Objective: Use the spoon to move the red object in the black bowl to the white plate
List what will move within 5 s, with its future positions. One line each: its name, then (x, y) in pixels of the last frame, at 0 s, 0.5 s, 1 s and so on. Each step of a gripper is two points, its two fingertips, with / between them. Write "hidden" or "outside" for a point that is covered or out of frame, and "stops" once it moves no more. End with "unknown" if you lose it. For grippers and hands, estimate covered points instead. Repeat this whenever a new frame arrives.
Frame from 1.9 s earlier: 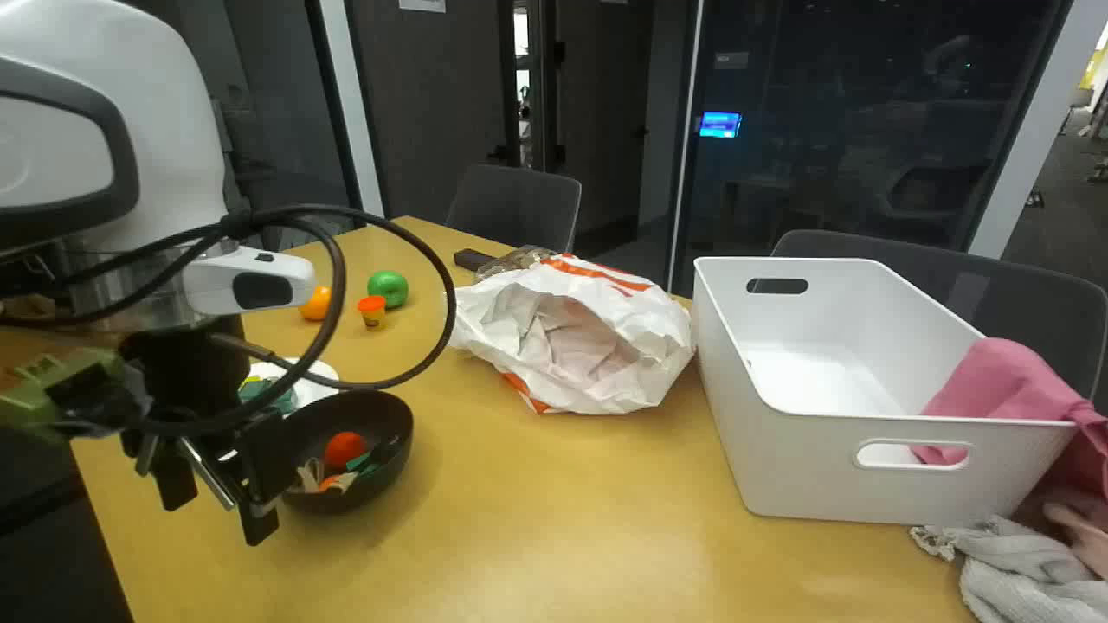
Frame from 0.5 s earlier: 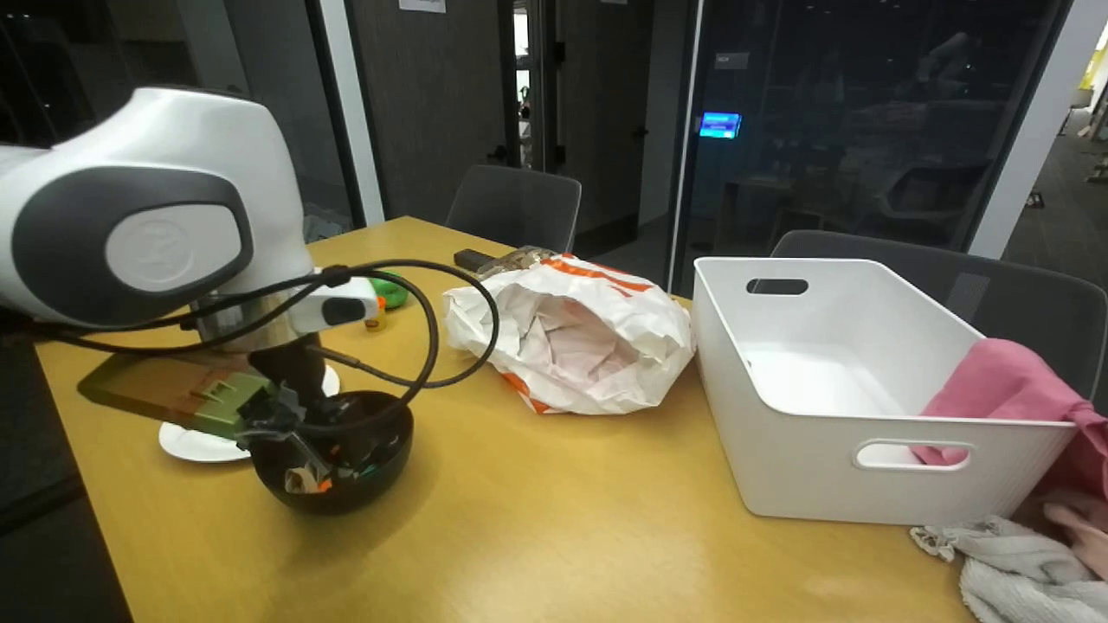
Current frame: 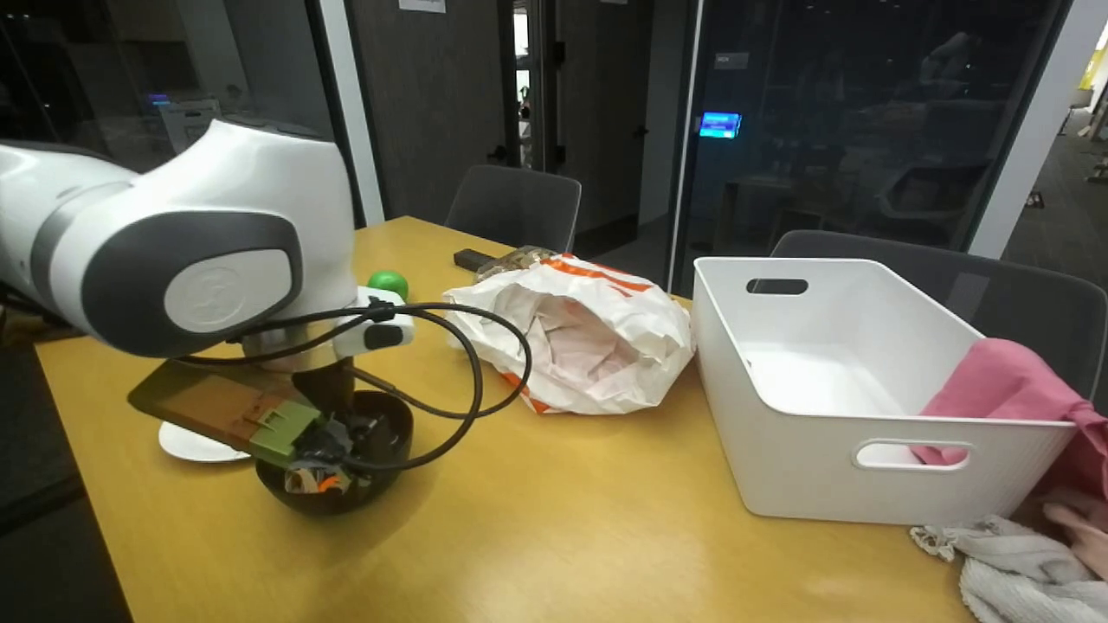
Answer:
black spoon: (371, 453) hidden hidden hidden (326, 433) (303, 425) (301, 411) (293, 399) (282, 393) (301, 406) (312, 433)
gripper: (358, 496)/(287, 469) (344, 499)/(306, 486) (333, 480)/(321, 477) (333, 480)/(324, 478) (332, 478)/(321, 480) (276, 475)/(267, 481) (269, 418)/(262, 426) (263, 414)/(254, 420) (258, 409)/(249, 413) (283, 419)/(274, 423) (306, 443)/(296, 446)

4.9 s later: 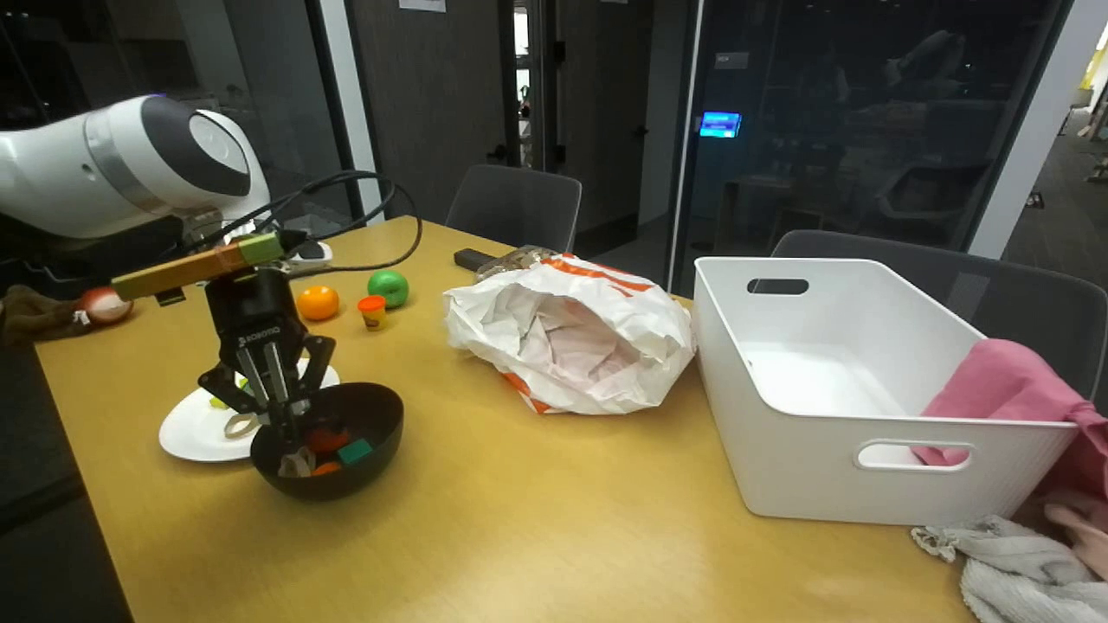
black spoon: (312, 431) (312, 437) (312, 441) (297, 447) (285, 450) (281, 446) (275, 437) (267, 429) (262, 416) (255, 402) (245, 396)
red ball: (327, 436) (324, 434) (324, 433) (308, 429) (296, 429) (296, 427) (292, 418) (287, 411) (283, 398) (276, 386) (257, 399)
gripper: (300, 439)/(290, 442) (302, 455)/(292, 457) (308, 464)/(299, 465) (281, 490)/(271, 491) (255, 487)/(246, 486) (253, 481)/(244, 478) (242, 472)/(234, 468) (228, 461)/(221, 456) (226, 446)/(218, 441) (218, 429)/(211, 424) (198, 425)/(191, 420)

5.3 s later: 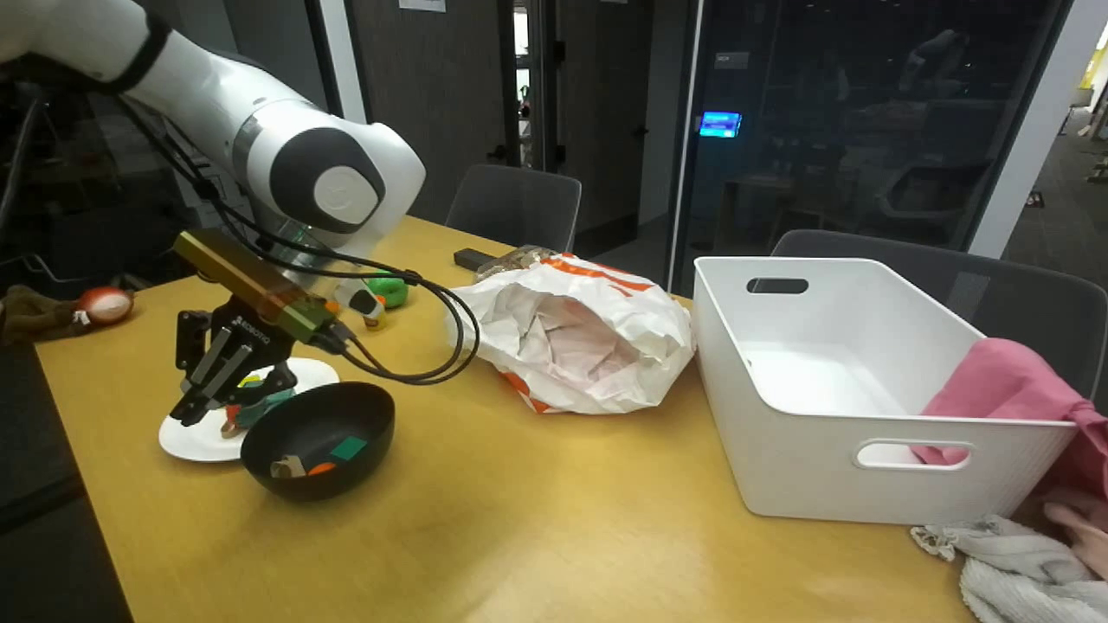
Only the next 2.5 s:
black spoon: (239, 395) (245, 365) (286, 391) (300, 430) (315, 452) (317, 457)
gripper: (189, 426)/(182, 420) (205, 389)/(197, 385) (249, 418)/(241, 414) (257, 463)/(248, 459) (286, 479)/(256, 464) (299, 449)/(224, 418)

